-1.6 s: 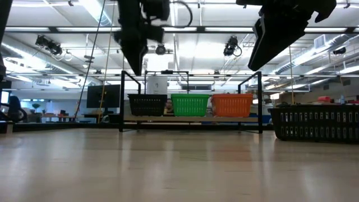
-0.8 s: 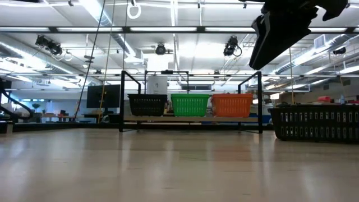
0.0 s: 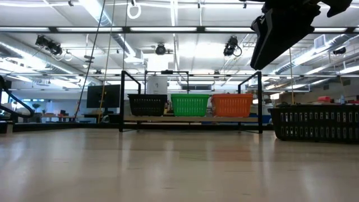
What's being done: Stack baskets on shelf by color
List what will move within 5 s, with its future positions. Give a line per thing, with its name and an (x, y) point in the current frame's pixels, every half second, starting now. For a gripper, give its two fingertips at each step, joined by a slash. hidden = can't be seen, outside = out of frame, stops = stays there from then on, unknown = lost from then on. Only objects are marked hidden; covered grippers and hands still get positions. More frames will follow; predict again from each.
orange plastic basket: hidden hidden hidden hidden hidden (48, 91) (133, 60) (202, 38) (212, 51) (220, 61) (223, 70)
robot's left gripper: outside outside outside outside outside outside (171, 41)/(171, 41) (201, 45)/(201, 45) (214, 50)/(214, 50) (225, 63)/(225, 63) (224, 76)/(224, 76)
robot's right gripper: (259, 68)/(254, 69) (261, 68)/(256, 69) (261, 68)/(256, 69) (262, 68)/(257, 69) (262, 68)/(257, 69) (270, 73)/(265, 73) (291, 72)/(287, 71) (276, 67)/(274, 64) (266, 74)/(265, 71) (288, 71)/(287, 68) (284, 69)/(283, 66)

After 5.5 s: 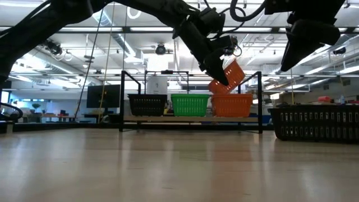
orange plastic basket: (227, 78) (230, 82) (230, 93) (230, 96) (230, 100) stops
robot's left gripper: (228, 82)/(228, 82) (226, 84)/(227, 83) (227, 81)/(228, 81) (230, 65)/(232, 65) (217, 17)/(218, 14) outside (232, 7)/(232, 6) (185, 11)/(185, 11) (154, 11)/(154, 11) (150, 10)/(150, 8) (150, 5)/outside
robot's right gripper: (284, 70)/(284, 66) (285, 70)/(285, 66) (284, 70)/(284, 66) (293, 80)/(293, 75) (304, 60)/(306, 58) (305, 59)/(307, 57) (314, 67)/(316, 64) (324, 73)/(322, 70) (342, 26)/(333, 39) outside outside

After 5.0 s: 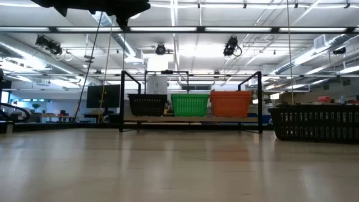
green plastic basket: hidden hidden hidden (221, 70) (208, 70) (194, 71) (192, 71) (193, 72) (193, 77) (192, 86) (190, 95)
robot's left gripper: (150, 5)/outside outside outside outside outside outside (146, 1)/outside stops
robot's right gripper: outside outside (304, 64)/(303, 64) (205, 36)/(205, 36) (196, 39)/(196, 39) (189, 48)/(189, 48) (185, 61)/(185, 61) (187, 66)/(186, 66) (194, 61)/(194, 61) (191, 61)/(191, 62) (188, 57)/(188, 60)

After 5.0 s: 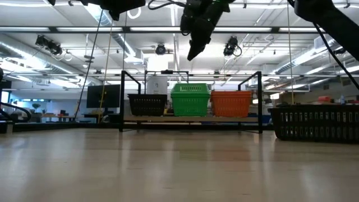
robot's right gripper: (188, 57)/(188, 60) (187, 74)/(187, 74) (191, 90)/(191, 90) (191, 83)/(191, 83) (194, 82)/(194, 83) (193, 83)/(193, 83) (190, 86)/(190, 87) (189, 85)/(189, 86) (191, 83)/(191, 83) (192, 84)/(192, 84) (189, 88)/(190, 89)

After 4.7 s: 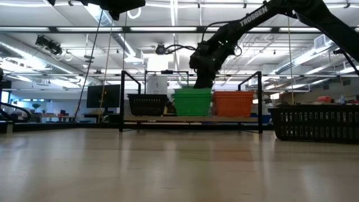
robot's right gripper: (193, 91)/(193, 91) (186, 83)/(187, 85) (187, 92)/(188, 93) (183, 83)/(183, 83) (185, 83)/(184, 85) (190, 84)/(190, 86) (184, 91)/(184, 92) (195, 94)/(194, 95) (203, 96)/(201, 97) (206, 97)/(204, 98) (201, 91)/(200, 91)

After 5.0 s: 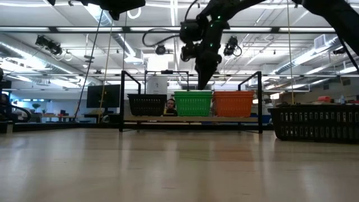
black plastic basket: (321, 123) (321, 123) (321, 123) (321, 123) (321, 123) (321, 123) (321, 123) (321, 123) (321, 123) (321, 123) (258, 94)
robot's left gripper: (146, 2)/outside (145, 2)/outside (145, 3)/outside (145, 2)/outside (146, 0)/outside (146, 0)/outside (145, 1)/outside (145, 4)/(144, 0) (144, 9)/(143, 5) stops
robot's right gripper: (201, 91)/(200, 91) (226, 76)/(227, 77) (235, 74)/(235, 76) (254, 93)/(253, 95) (251, 97)/(251, 97) (250, 91)/(249, 91) (293, 50)/(286, 55) outside outside outside (301, 93)/(298, 92)

